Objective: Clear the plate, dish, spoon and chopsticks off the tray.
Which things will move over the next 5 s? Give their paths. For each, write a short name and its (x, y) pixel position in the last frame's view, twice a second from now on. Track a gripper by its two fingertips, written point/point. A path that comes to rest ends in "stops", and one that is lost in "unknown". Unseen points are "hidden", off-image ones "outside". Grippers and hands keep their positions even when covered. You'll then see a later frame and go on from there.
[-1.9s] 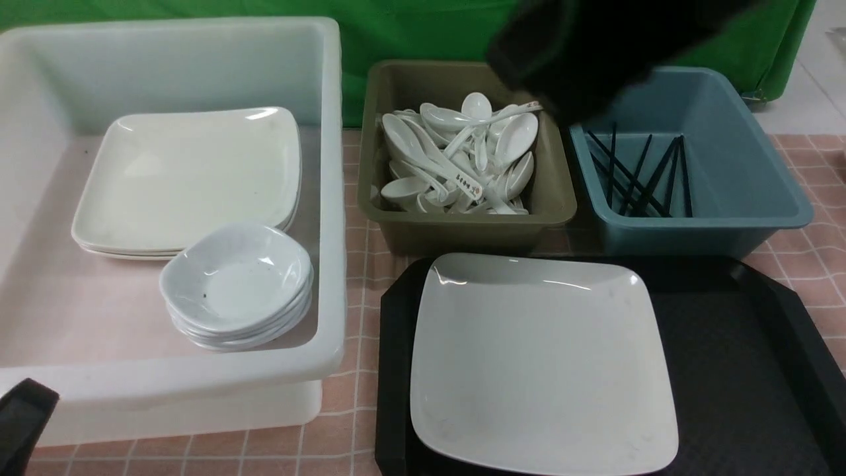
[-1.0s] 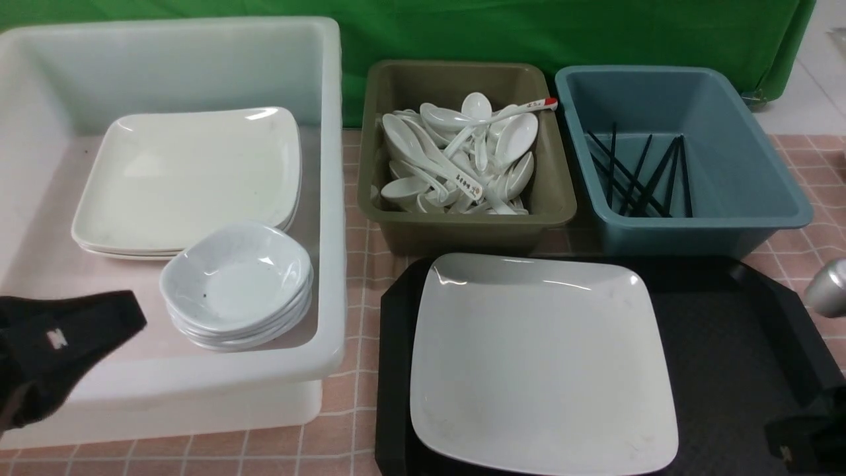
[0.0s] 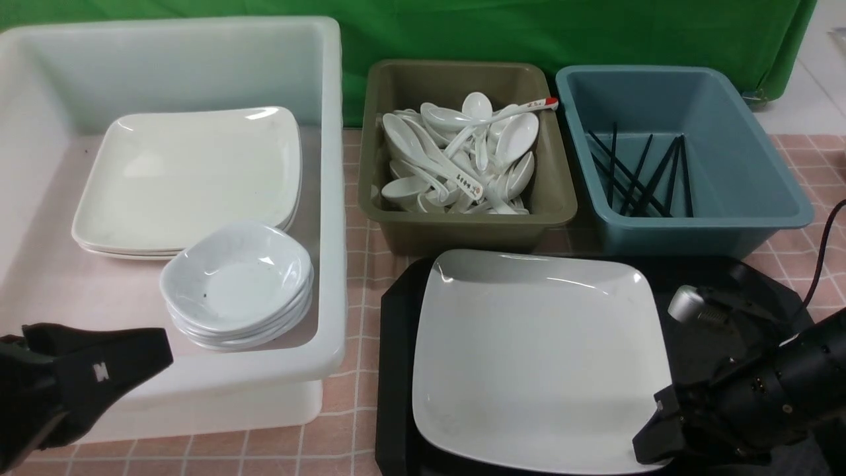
white square plate: (542, 360) (539, 359) (553, 353) (525, 274) (389, 92) (197, 77) (137, 72) (187, 108) (200, 128) (196, 145) (191, 164)
robot's left gripper: (155, 348)/(157, 347) (155, 348)/(157, 347) (156, 366)/(158, 365) (150, 371)/(153, 370) (94, 342)/(97, 342) outside outside outside outside outside outside
robot's right gripper: (643, 452)/(683, 458) (634, 435)/(662, 442) (666, 412)/(678, 414) (752, 325)/(760, 325) (642, 13)/(650, 16) (286, 11)/(295, 15) (248, 82)/(253, 87) (301, 125)/(307, 130) (286, 125)/(294, 131) (281, 124)/(303, 144) (271, 96)/(305, 116)

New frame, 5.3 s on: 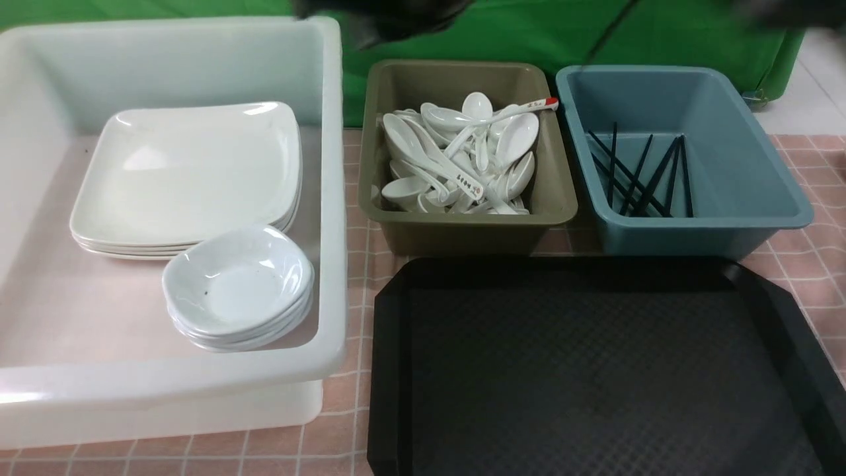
robot's left gripper: outside outside outside outside outside outside outside (11, 330)/(12, 330) outside outside outside
robot's right gripper: (363, 28)/(374, 25) outside outside outside (833, 441)/(839, 430) (845, 425)/outside outside outside stops

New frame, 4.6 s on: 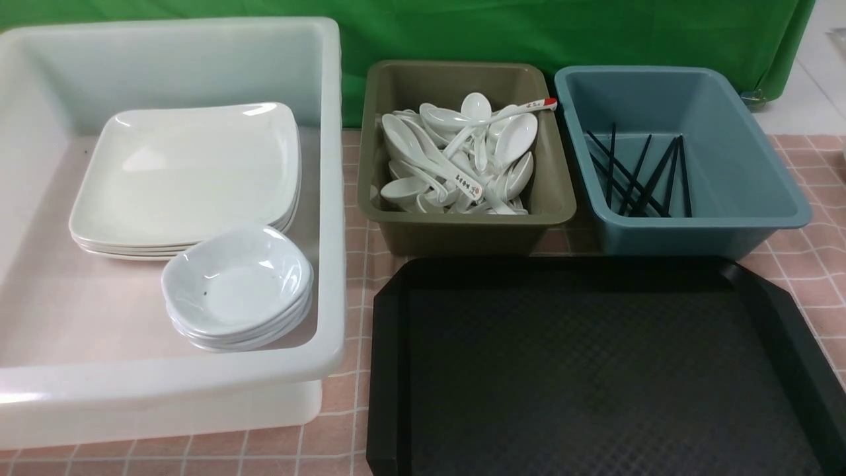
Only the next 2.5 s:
robot's left gripper: outside outside (35, 421)/(36, 421) stops

